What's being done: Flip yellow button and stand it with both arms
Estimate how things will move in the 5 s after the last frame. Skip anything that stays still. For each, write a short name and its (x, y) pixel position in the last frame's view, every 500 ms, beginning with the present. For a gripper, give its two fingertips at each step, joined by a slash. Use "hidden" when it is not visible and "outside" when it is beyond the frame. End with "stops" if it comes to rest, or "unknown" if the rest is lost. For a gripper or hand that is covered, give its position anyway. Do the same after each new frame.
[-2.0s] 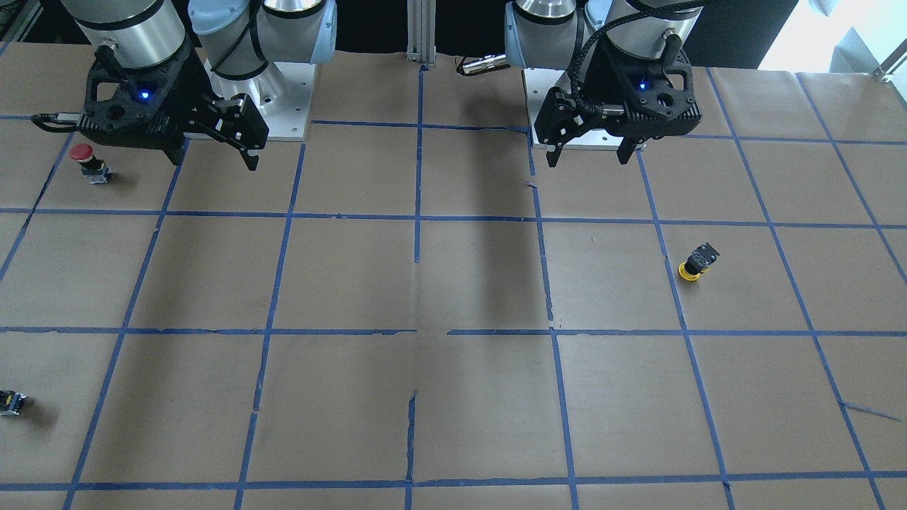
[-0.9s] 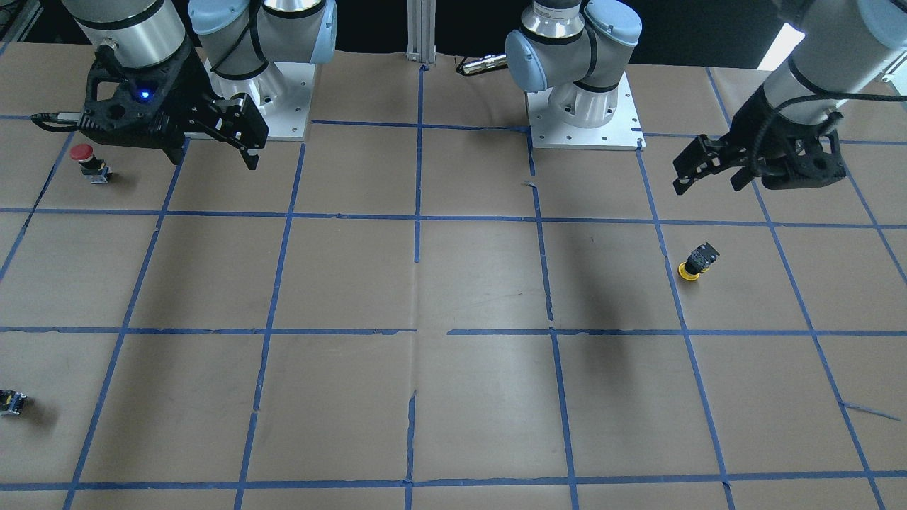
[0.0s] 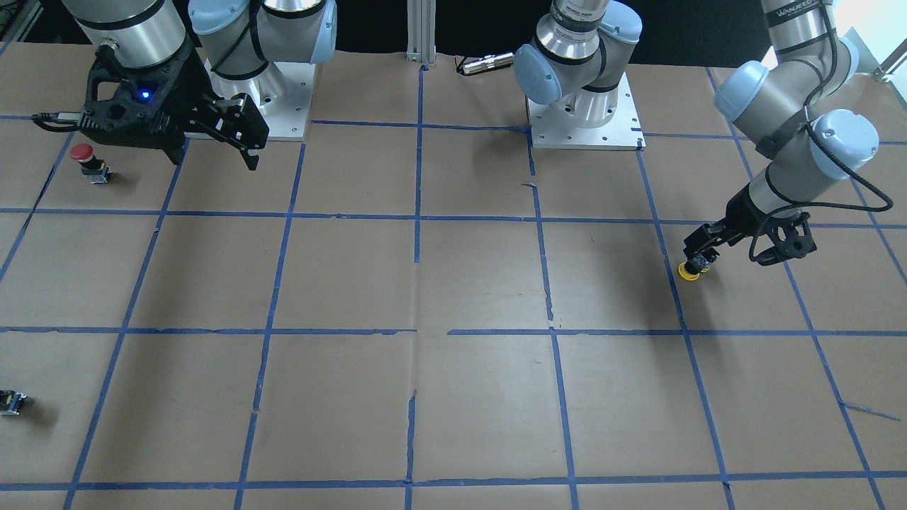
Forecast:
yellow push button: (697, 262) (696, 264) (688, 267) (634, 252) (533, 202) (431, 152) (379, 119) (371, 104) (363, 105) (358, 110) (353, 115)
robot's left gripper: (726, 242)/(688, 254) (718, 249)/(686, 260) (692, 260)/(679, 265) (609, 267)/(599, 266) (483, 227)/(477, 219) (403, 149)/(404, 133) (384, 116)/(389, 97) (377, 110)/(382, 90) (371, 111)/(376, 92) (363, 124)/(367, 105) (360, 123)/(364, 105)
robot's right gripper: (250, 162)/(182, 158) (248, 165)/(179, 161) (245, 122)/(175, 117) (254, 110)/(186, 106) (264, 120)/(199, 117) (302, 117)/(247, 116) (287, 113)/(246, 112) (290, 94)/(266, 94) (307, 107)/(291, 101) (321, 121)/(309, 108) (328, 126)/(320, 112)

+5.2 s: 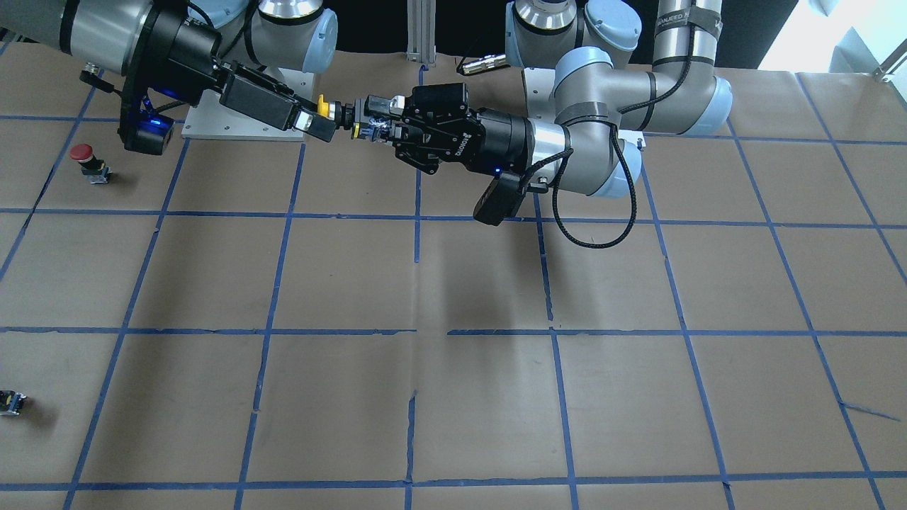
yellow push button: (351, 118) (353, 119) (332, 129) (299, 142) (197, 172) (124, 189) (67, 205) (52, 226) (36, 248) (34, 259) (41, 262)
robot's left gripper: (359, 123)/(363, 104) (359, 123)/(364, 104) (367, 139)/(378, 89) (386, 172)/(360, 127) (465, 193)/(414, 171) (585, 191)/(523, 189) (602, 182)/(539, 181) (603, 174)/(540, 173) (605, 165)/(541, 165) (610, 158)/(546, 156) (626, 156)/(564, 156)
robot's right gripper: (329, 126)/(321, 112) (334, 126)/(329, 118) (330, 126)/(326, 119) (272, 151)/(267, 143) (179, 176)/(163, 170) (100, 193)/(75, 193) (71, 206)/(44, 209) (45, 228)/(18, 234) (37, 251)/(11, 259) (49, 257)/(23, 266) (56, 265)/(32, 273)

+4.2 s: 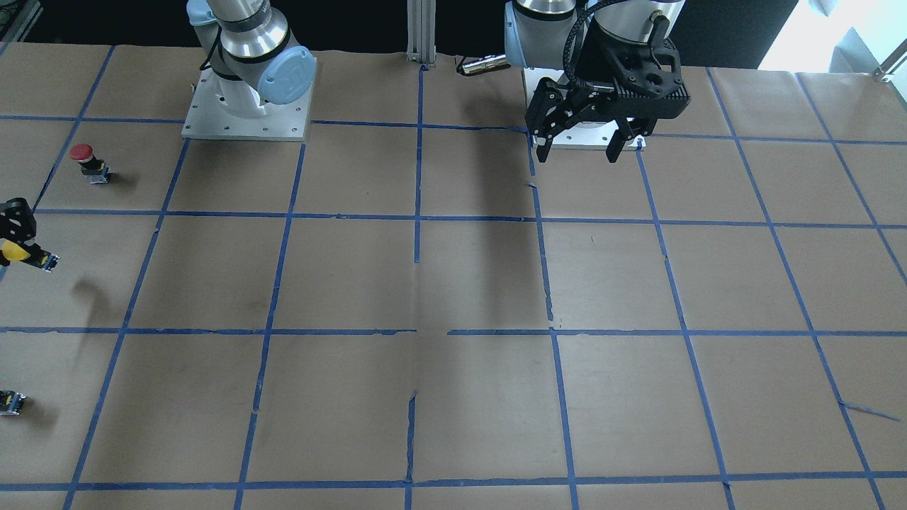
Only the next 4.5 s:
yellow push button: (30, 256) (37, 260) (44, 263) (51, 266) stops
robot's left gripper: (606, 160)/(543, 160) (617, 158)/(554, 157) (628, 156)/(565, 156) (640, 166)/(576, 167) stops
robot's right gripper: (41, 254)/(15, 262) (55, 261)/(30, 270) (56, 265)/(32, 273) (59, 264)/(33, 273) (63, 251)/(9, 268) (63, 211)/(4, 222) (142, 152)/(78, 156) (192, 98)/(124, 97) (221, 105)/(154, 102) (249, 115)/(182, 113)

